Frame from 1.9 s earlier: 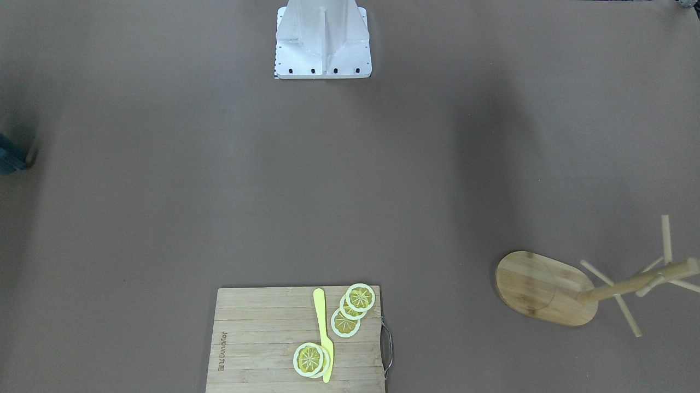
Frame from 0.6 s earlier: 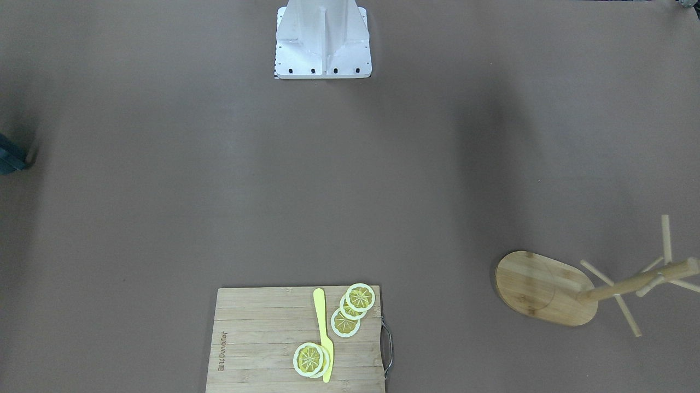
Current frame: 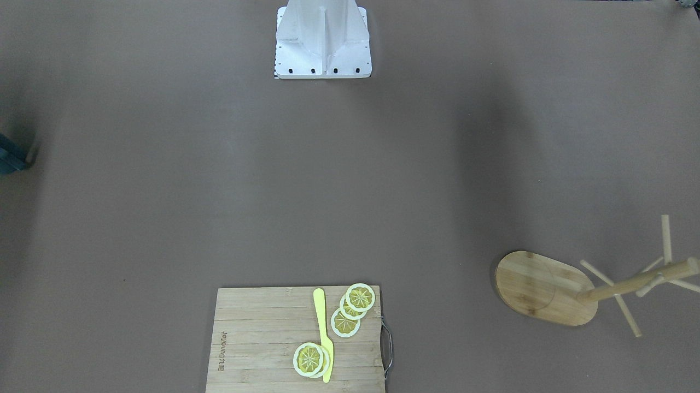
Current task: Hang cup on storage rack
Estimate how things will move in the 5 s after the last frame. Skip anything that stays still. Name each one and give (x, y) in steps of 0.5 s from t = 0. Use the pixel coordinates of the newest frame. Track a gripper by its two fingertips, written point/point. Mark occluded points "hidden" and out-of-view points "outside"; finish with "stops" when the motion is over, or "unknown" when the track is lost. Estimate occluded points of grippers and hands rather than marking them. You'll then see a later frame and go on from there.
blue mug: (5, 153) (5, 153) (5, 153) (5, 153) (5, 153) (5, 153) (6, 153) (7, 155) (8, 156) (5, 172) (2, 188)

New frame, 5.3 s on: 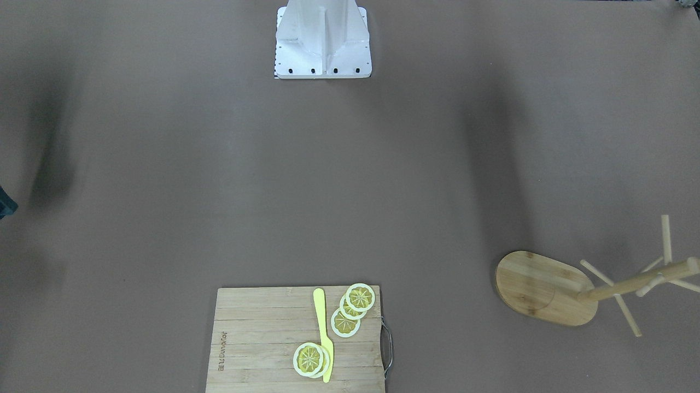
blue mug: (0, 196) (61, 182) (127, 169) (202, 157) (246, 156) (289, 157) (323, 158) stops
robot's left gripper: outside outside outside outside outside outside outside outside outside/(696, 130) (679, 155)/(634, 129) (564, 155)/(530, 122)
robot's right gripper: outside (14, 166)/(12, 166) (109, 158)/(107, 158) (207, 154)/(205, 154) (270, 163)/(268, 163) (303, 159)/(301, 159) (306, 154)/(304, 154) (323, 149)/(292, 154) (290, 164)/(247, 167) (248, 187)/(203, 186) (240, 193)/(196, 191)

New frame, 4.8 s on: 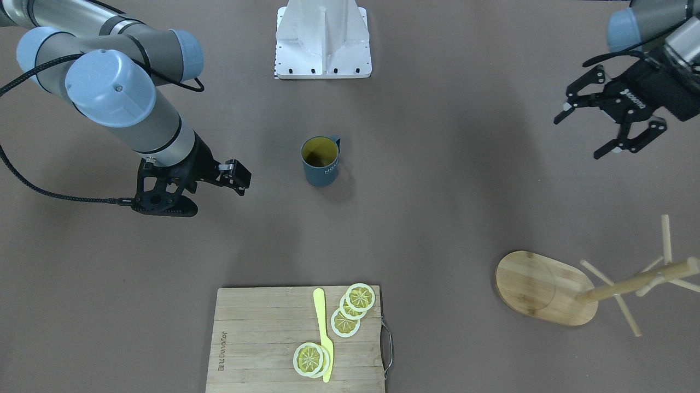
blue mug: (320, 160) (320, 160) (320, 160) (320, 160) (320, 160) (320, 160) (320, 160) (320, 160) (323, 162) (325, 164) (336, 168)
robot's left gripper: (596, 156)/(559, 125) (494, 157)/(464, 126) (428, 151)/(400, 122) (377, 138)/(348, 113) (357, 135)/(329, 110) (355, 139)/(327, 114) (354, 147)/(326, 124) (347, 151)/(323, 131) (338, 148)/(326, 138) (336, 148)/(328, 142) (337, 148)/(330, 143)

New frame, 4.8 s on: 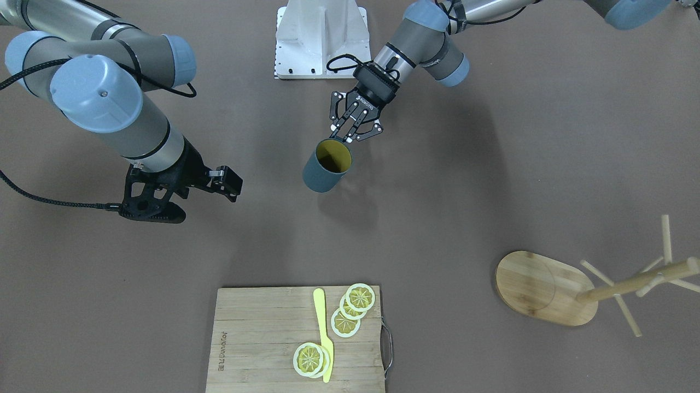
blue mug: (327, 165) (356, 174) (386, 183) (437, 197) (509, 217) (566, 238) (585, 262) (604, 287) (620, 305) (633, 317) (634, 316)
robot's left gripper: (336, 149)/(329, 143) (349, 156)/(340, 149) (376, 161)/(368, 154) (421, 159)/(418, 150) (486, 177)/(491, 168) (553, 195)/(565, 187) (570, 228)/(583, 222) (590, 251)/(603, 245) (600, 273)/(613, 269) (611, 282)/(624, 278) (613, 283)/(626, 279)

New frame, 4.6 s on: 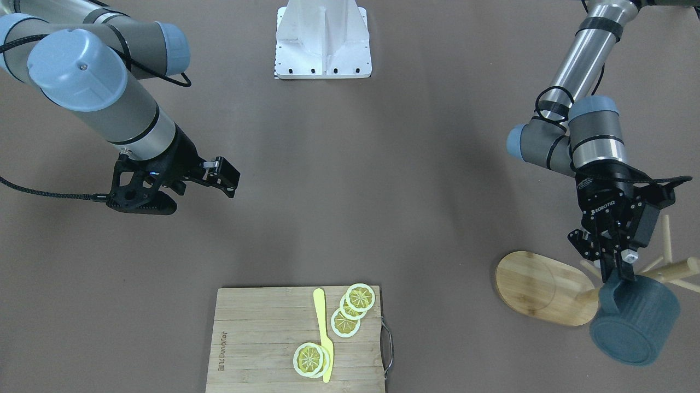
blue mug: (634, 319) (633, 316) (633, 313) (634, 308) (637, 303) (635, 298) (631, 296) stops
robot's left gripper: (612, 283)/(624, 279) (612, 283)/(626, 279) (611, 281)/(624, 278) (617, 275)/(630, 272) (623, 270)/(636, 268) (621, 269)/(636, 266) (603, 267)/(653, 257) (609, 248)/(666, 233) (631, 211)/(691, 191) (645, 156)/outside (693, 108)/outside

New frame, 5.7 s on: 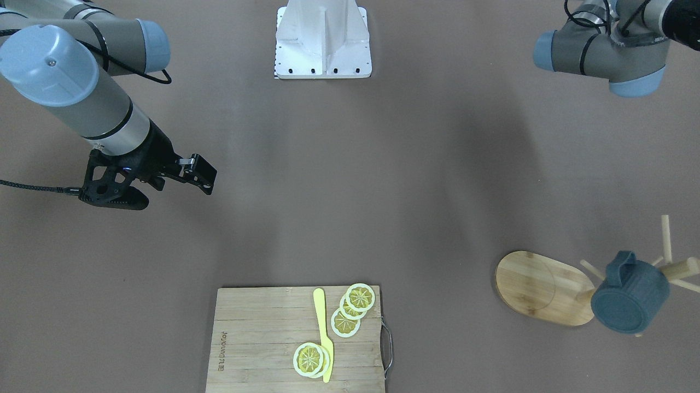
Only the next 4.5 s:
robot's right gripper: (208, 191)/(164, 187) (199, 189)/(156, 185) (199, 185)/(155, 181) (200, 183)/(156, 180) (192, 181)/(149, 178) (66, 184)/(18, 183) outside outside outside outside

